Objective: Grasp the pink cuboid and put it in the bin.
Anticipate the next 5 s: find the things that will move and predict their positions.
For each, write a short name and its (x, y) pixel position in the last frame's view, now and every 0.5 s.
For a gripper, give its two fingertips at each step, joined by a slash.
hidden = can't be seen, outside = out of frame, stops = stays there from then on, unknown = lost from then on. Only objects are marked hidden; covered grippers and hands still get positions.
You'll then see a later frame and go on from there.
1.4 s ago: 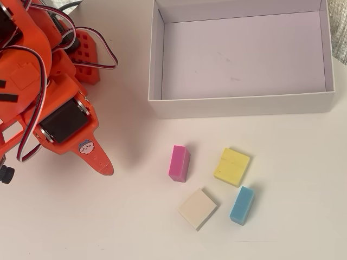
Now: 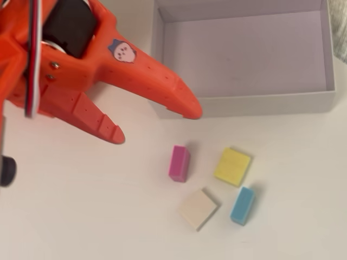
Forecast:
pink cuboid: (179, 164) (179, 164) (179, 164) (179, 164) (179, 164) (175, 164) (153, 162) (205, 85) (218, 38) hidden (232, 61)
orange gripper: (199, 116)/(122, 141) (194, 133)/(129, 152) (189, 150)/(137, 163) (190, 158)/(147, 167) (197, 159)/(160, 168) (186, 163)/(163, 168) (163, 158)/(143, 162) (224, 83)/(195, 82) (233, 36)/(208, 43) (278, 28)/(211, 54) (310, 110)/(269, 148)

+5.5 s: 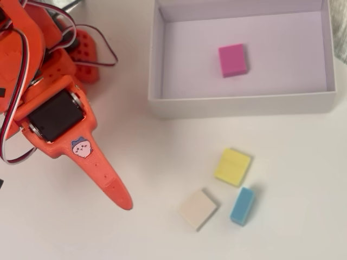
orange gripper: (130, 208)/(123, 201) (123, 192)/(118, 188) (117, 175)/(113, 174) (115, 172)/(112, 171) stops

